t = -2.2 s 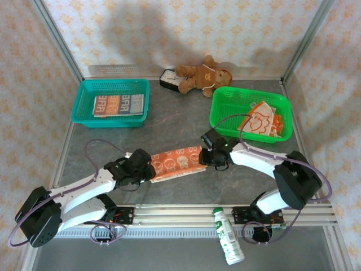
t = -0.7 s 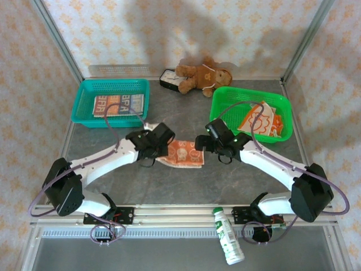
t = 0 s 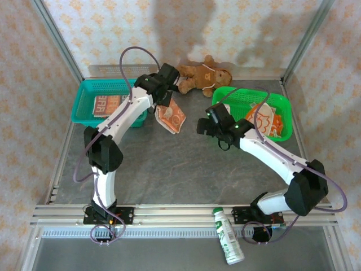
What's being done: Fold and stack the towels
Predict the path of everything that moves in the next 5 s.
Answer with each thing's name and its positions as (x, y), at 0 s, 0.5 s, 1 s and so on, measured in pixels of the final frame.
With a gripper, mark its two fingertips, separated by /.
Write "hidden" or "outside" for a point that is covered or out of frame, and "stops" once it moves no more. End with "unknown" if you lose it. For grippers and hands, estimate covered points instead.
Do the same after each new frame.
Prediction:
orange rabbit-print towel: (169, 115) (149, 102) (146, 95) (140, 97) (135, 97) (130, 97) (125, 102) (126, 102) (126, 101) (122, 102) (119, 103)
robot's left gripper: (157, 98)/(157, 98) (139, 82)/(139, 82) (125, 82)/(125, 82) (117, 93)/(117, 93) (112, 93)/(112, 93) (107, 94)/(107, 94) (106, 92)/(106, 92) (109, 90)/(109, 90) (108, 86)/(108, 87) (101, 88)/(111, 93) (98, 86)/(117, 91)
robot's right gripper: (203, 126)/(224, 129) (199, 121)/(219, 123) (198, 119)/(218, 120) (196, 119)/(217, 120) (196, 120)/(216, 120) (195, 121)/(215, 121) (195, 121)/(215, 121) (195, 121)/(215, 121) (194, 122)/(214, 122) (194, 122)/(214, 122) (200, 119)/(220, 120)

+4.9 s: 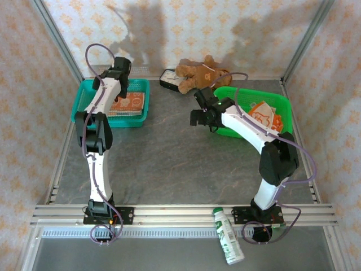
orange and white lion-print towel: (262, 121) (262, 121) (261, 121) (259, 118) (254, 111) (209, 89) (180, 139) (177, 139) stops
robot's left gripper: (97, 87)/(116, 92) (109, 88)/(131, 90) (113, 110)/(136, 107) (111, 112)/(133, 107) (114, 114)/(136, 109) (113, 116)/(135, 111) (109, 127)/(131, 122) (129, 144)/(143, 141) (157, 159)/(163, 157) (160, 163)/(165, 161) (152, 163)/(153, 163)
robot's right gripper: (196, 121)/(217, 121) (239, 104)/(258, 112) (252, 113)/(264, 122) (257, 122)/(257, 122) (256, 97)/(256, 97) (212, 83)/(212, 83) (172, 130)/(184, 130) (177, 137)/(188, 137) (183, 139)/(195, 140) (185, 142)/(197, 142) (186, 141)/(197, 141)

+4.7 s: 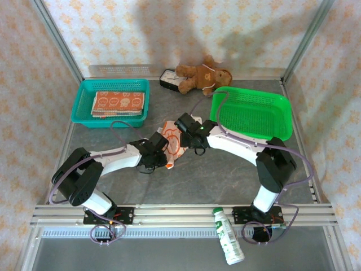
orange and white lion-print towel: (177, 139) (175, 141) (173, 143) (179, 151) (178, 151) (174, 147) (174, 148) (174, 120) (178, 138) (179, 141) (179, 149)
robot's left gripper: (159, 163)/(163, 162) (145, 162)/(145, 162) (139, 161)/(139, 161) (136, 159)/(136, 159) (141, 154)/(141, 154) (141, 135)/(141, 135) (140, 136)/(140, 136) (133, 110)/(133, 110) (135, 139)/(135, 139) (139, 156)/(139, 156) (135, 160)/(135, 160)
robot's right gripper: (186, 141)/(197, 141) (183, 139)/(195, 139) (164, 128)/(172, 127) (183, 142)/(189, 142) (177, 135)/(186, 135) (180, 137)/(191, 137) (182, 143)/(185, 143) (185, 107)/(185, 107) (190, 143)/(200, 143) (170, 131)/(179, 131) (176, 157)/(178, 157)

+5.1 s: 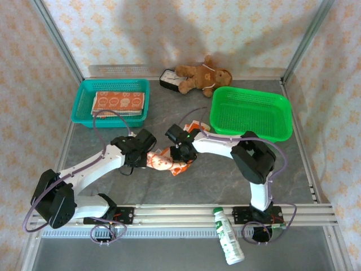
robot's left gripper: (135, 161)/(135, 161) (135, 168)/(135, 168) (135, 168)/(136, 168) (135, 168)/(136, 168) (136, 164)/(136, 164) (138, 143)/(138, 143) (144, 159)/(144, 159) (139, 171)/(153, 173) (139, 173)/(144, 172) (143, 173)/(147, 172) (145, 173)/(147, 173)
robot's right gripper: (176, 160)/(179, 160) (169, 146)/(175, 145) (171, 150)/(176, 149) (168, 153)/(174, 153) (176, 148)/(176, 148) (190, 122)/(190, 122) (199, 153)/(199, 153) (201, 165)/(210, 166) (195, 165)/(202, 166) (195, 172)/(201, 173) (194, 175)/(200, 176)

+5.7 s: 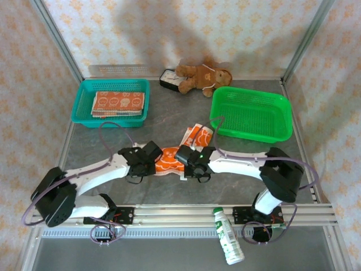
orange and white lion-print towel: (180, 154) (177, 125) (171, 91) (187, 100) (199, 109) (196, 122) (196, 134) (197, 135) (197, 135) (184, 124) (168, 110)
robot's left gripper: (146, 169)/(146, 169) (149, 118)/(149, 118) (143, 66)/(143, 66) (139, 58)/(139, 58) (134, 68)/(134, 68) (132, 107)/(139, 105) (147, 136)/(156, 135) (164, 150)/(170, 149) (168, 148)/(175, 148) (169, 145)/(169, 145) (154, 94)/(154, 94)
robot's right gripper: (194, 171)/(194, 171) (196, 118)/(196, 118) (204, 72)/(204, 72) (202, 64)/(202, 64) (197, 70)/(197, 70) (183, 96)/(183, 96) (213, 151)/(213, 151) (214, 154)/(214, 154) (214, 154)/(214, 154) (211, 145)/(211, 145) (208, 98)/(208, 98)

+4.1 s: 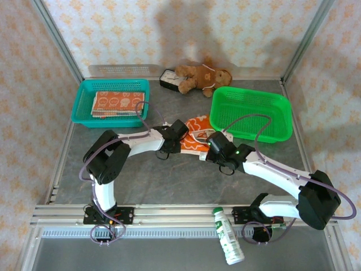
orange and white lion-print towel: (197, 135) (181, 121) (165, 107) (174, 101) (178, 102) (176, 115) (180, 133) (180, 136) (180, 138) (180, 142) (180, 144)
robot's left gripper: (169, 147)/(173, 147) (168, 137)/(168, 137) (152, 83)/(152, 83) (142, 66)/(142, 66) (143, 75)/(143, 75) (138, 87)/(138, 87) (146, 89)/(146, 89) (157, 93)/(157, 93) (155, 110)/(155, 110) (156, 134)/(156, 134) (156, 147)/(157, 147)
robot's right gripper: (214, 154)/(214, 154) (210, 137)/(210, 137) (208, 87)/(208, 87) (207, 65)/(207, 65) (211, 69)/(211, 69) (219, 84)/(219, 84) (211, 85)/(211, 85) (205, 89)/(205, 89) (205, 109)/(205, 109) (206, 130)/(206, 130) (209, 145)/(209, 145)

